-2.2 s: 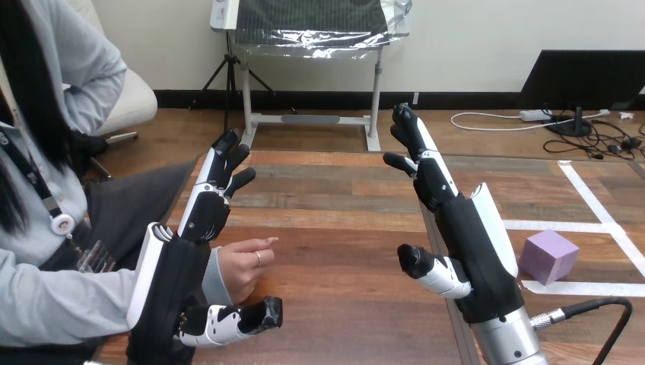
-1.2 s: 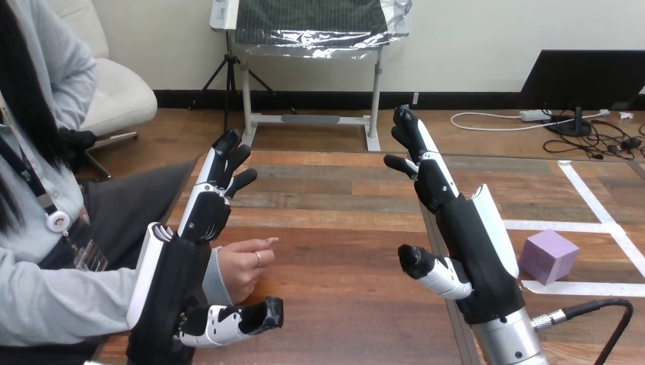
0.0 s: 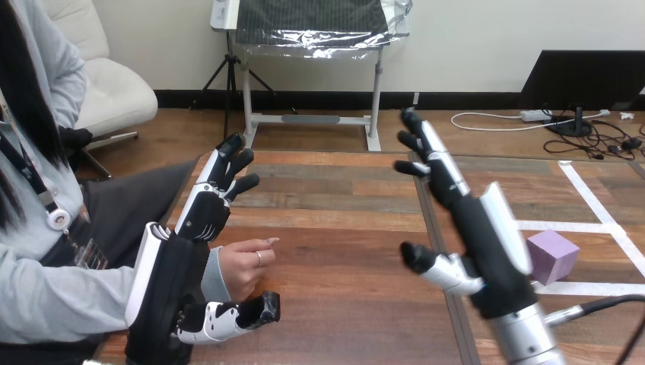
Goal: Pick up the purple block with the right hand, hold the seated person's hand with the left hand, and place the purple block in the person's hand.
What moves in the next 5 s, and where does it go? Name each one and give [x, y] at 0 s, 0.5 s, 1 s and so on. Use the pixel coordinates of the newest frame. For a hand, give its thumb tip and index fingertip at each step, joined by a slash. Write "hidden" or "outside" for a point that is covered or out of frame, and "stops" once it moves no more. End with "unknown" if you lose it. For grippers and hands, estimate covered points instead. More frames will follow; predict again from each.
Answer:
right robot hand: [404, 248]/[407, 112] [432, 214]/[446, 86] [460, 180]/[485, 61] [480, 164]/[515, 59] [496, 160]/[537, 73] [504, 163]/[549, 91] [506, 171]/[552, 111] [510, 188]/[559, 134] [514, 200]/[567, 155] [519, 213]/[573, 175] [521, 226]/[577, 192]

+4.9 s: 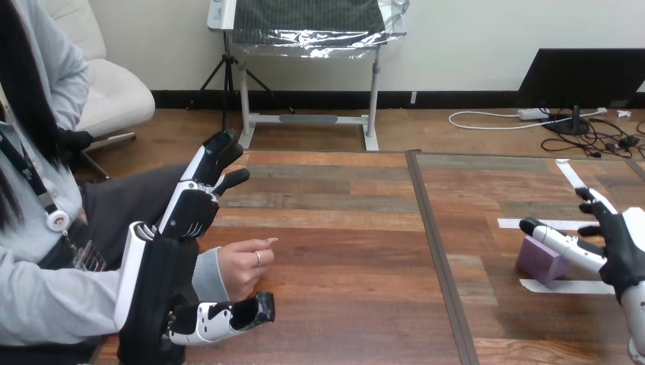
purple block: [548, 256] [548, 256] [548, 256] [548, 256] [549, 257] [550, 259] [552, 261] [555, 262] [559, 263] [563, 263] [556, 250]
left robot hand: [270, 307]/[227, 134] [265, 308]/[223, 134] [261, 310]/[221, 134] [258, 312]/[224, 136] [258, 314]/[226, 135] [260, 318]/[230, 133] [262, 322]/[233, 130] [267, 322]/[236, 129] [274, 321]/[239, 130] [280, 319]/[241, 130] [289, 309]/[247, 138]
right robot hand: [522, 224]/[577, 190] [518, 234]/[574, 202] [515, 242]/[570, 212] [511, 242]/[567, 212] [510, 248]/[565, 217] [516, 262]/[566, 228] [522, 276]/[567, 240] [527, 282]/[570, 245] [531, 283]/[575, 246] [535, 283]/[579, 247] [528, 268]/[572, 233]

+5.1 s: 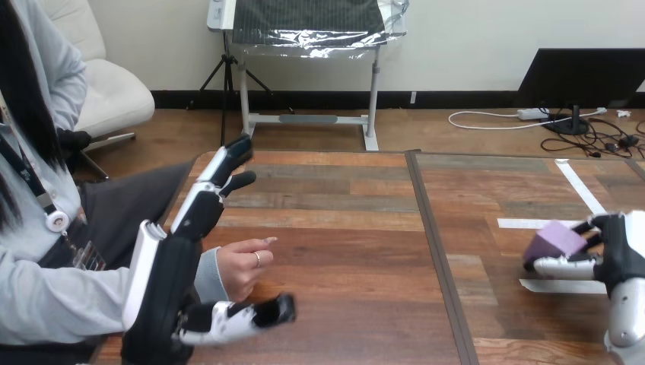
purple block: [554, 247] [537, 220] [514, 204] [498, 197] [490, 189] [483, 181] [475, 173] [470, 170] [466, 169] stops
left robot hand: [291, 307]/[248, 140] [299, 281]/[254, 153] [293, 284]/[249, 165] [287, 284]/[252, 180] [279, 287]/[253, 186] [271, 291]/[253, 190] [263, 296]/[253, 193] [248, 306]/[246, 207] [232, 317]/[237, 224] [222, 332]/[228, 239] [217, 329]/[224, 240]
right robot hand: [526, 265]/[570, 230] [508, 239]/[555, 205] [484, 224]/[530, 187] [469, 217]/[514, 179] [460, 210]/[505, 170] [452, 202]/[498, 161] [444, 195]/[491, 152] [439, 194]/[487, 148] [435, 194]/[483, 145] stops
human hand: [276, 239]/[270, 256] [276, 240]/[270, 257] [278, 245]/[273, 261] [278, 249]/[274, 265] [279, 251]/[274, 265] [279, 251]/[274, 266] [280, 252]/[274, 266] [282, 254]/[275, 268] [284, 258]/[277, 271] [289, 265]/[280, 276] [293, 271]/[284, 281]

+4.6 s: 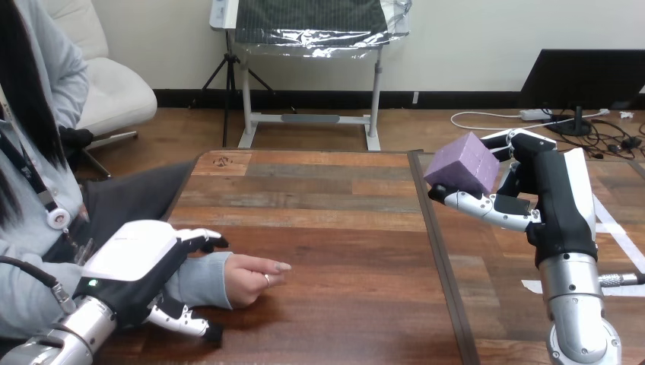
purple block: [462, 167] [464, 166] [464, 172] [464, 175] [462, 177] [458, 178] [451, 181] [442, 185] [426, 190] [406, 197] [384, 206]
left robot hand: [221, 335]/[227, 242] [217, 328]/[223, 240] [210, 315]/[215, 239] [210, 309]/[212, 248] [210, 306]/[210, 255] [212, 305]/[208, 257] [213, 305]/[208, 257] [215, 308]/[210, 258] [221, 312]/[217, 260] [230, 316]/[226, 261] [242, 309]/[237, 252]
right robot hand: [430, 193]/[479, 142] [431, 193]/[481, 140] [432, 200]/[481, 145] [433, 202]/[481, 148] [432, 204]/[480, 150] [427, 206]/[475, 151] [420, 208]/[467, 154] [412, 212]/[457, 158] [398, 217]/[441, 163] [379, 225]/[420, 169] [358, 236]/[398, 178]
human hand: [290, 267]/[281, 277] [294, 272]/[285, 281] [296, 275]/[283, 285] [298, 276]/[285, 286] [300, 275]/[287, 286] [300, 269]/[289, 283] [296, 258]/[299, 282] [294, 250]/[319, 295] [298, 247]/[333, 316] [305, 245]/[344, 321] [307, 231]/[358, 308]

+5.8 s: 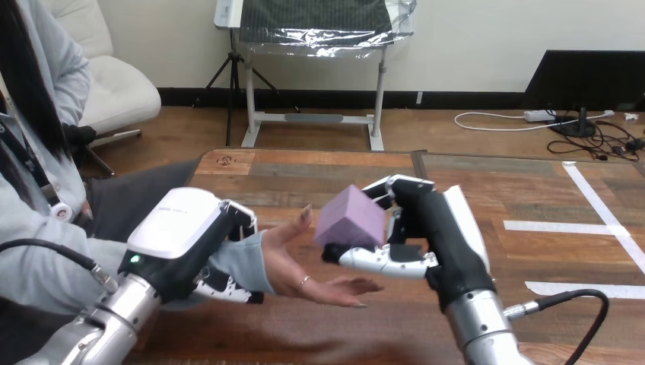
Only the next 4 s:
purple block: [350, 222] [330, 234] [320, 244] [314, 250] [315, 252] [317, 250] [322, 242] [330, 231] [337, 222]
left robot hand: [262, 298]/[254, 238] [273, 295]/[264, 232] [275, 296]/[269, 230] [276, 297]/[272, 233] [278, 297]/[274, 233] [279, 295]/[275, 231] [283, 290]/[279, 219] [288, 285]/[284, 200] [291, 281]/[288, 186]
right robot hand: [326, 253]/[363, 193] [306, 268]/[342, 205] [296, 280]/[331, 214] [290, 286]/[324, 220] [291, 287]/[325, 220] [293, 286]/[327, 219] [296, 276]/[325, 211] [298, 261]/[321, 201] [300, 249]/[317, 193]
human hand: [309, 208]/[382, 287] [312, 214]/[368, 294] [305, 231]/[357, 295] [302, 239]/[356, 297] [304, 241]/[356, 298] [307, 239]/[358, 297] [312, 229]/[362, 289] [321, 213]/[367, 277] [328, 201]/[371, 268]

